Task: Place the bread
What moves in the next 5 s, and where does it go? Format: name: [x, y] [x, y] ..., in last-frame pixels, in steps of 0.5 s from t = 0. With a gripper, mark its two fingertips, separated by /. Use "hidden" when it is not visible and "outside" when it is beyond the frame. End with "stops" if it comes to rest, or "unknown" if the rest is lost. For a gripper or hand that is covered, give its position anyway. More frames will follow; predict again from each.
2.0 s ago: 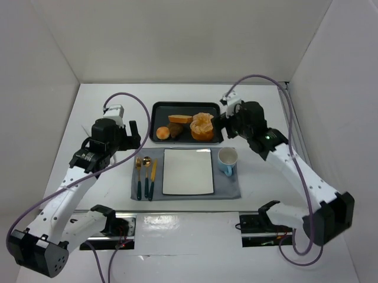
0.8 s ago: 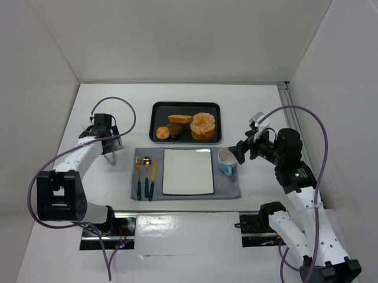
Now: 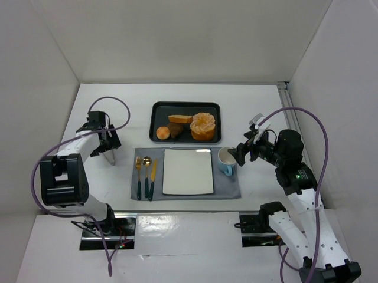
metal tongs: [103, 141] [103, 141] [103, 141] [104, 139] [119, 130] [150, 128] [163, 133] [170, 136] [177, 138] [179, 136] [181, 133]
left gripper: [92, 131]/[112, 125] [91, 130]/[112, 124] [91, 131]/[109, 125] [96, 128]/[105, 125] [110, 117]/[118, 120] [140, 111]/[147, 126] [151, 116]/[156, 130] [157, 123]/[163, 136] [167, 127]/[172, 138] [170, 125]/[177, 137] [171, 122]/[179, 135]

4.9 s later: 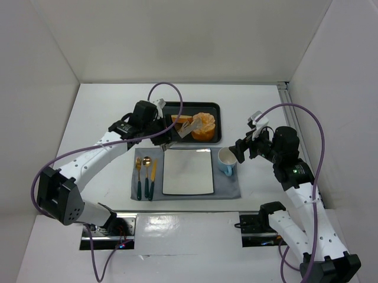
metal tongs: [181, 133] [181, 132] [181, 131] [182, 133] [183, 136] [183, 137] [183, 135] [179, 135] [172, 135] [156, 166] [154, 174]
large round orange bread: [203, 127] [203, 127] [203, 127] [203, 127] [203, 127] [203, 127] [206, 127] [206, 125] [205, 123] [186, 155] [183, 165]
bread slice: [180, 119] [180, 119] [180, 119] [180, 119] [180, 119] [181, 119] [183, 119] [185, 119] [187, 119] stops
left gripper: [171, 123]/[178, 136] [171, 122]/[180, 135] [171, 121]/[178, 134] [172, 125]/[179, 137] [174, 129]/[181, 139] [176, 131]/[183, 140] [177, 130]/[184, 138] [170, 129]/[177, 139] [159, 131]/[168, 142] [145, 161]/[154, 173] [143, 169]/[152, 181]

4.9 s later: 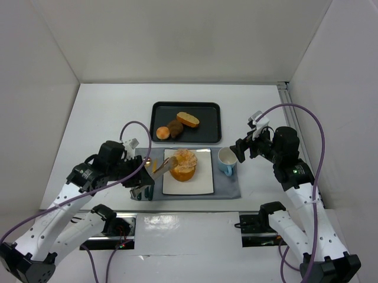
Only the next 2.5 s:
metal tongs: [155, 176] [152, 170] [144, 151] [103, 126] [105, 141] [107, 144]
left gripper: [145, 172]/[153, 182] [139, 163]/[149, 177] [131, 139]/[143, 158] [97, 122]/[109, 120] [96, 131]/[110, 125] [97, 123]/[112, 119]

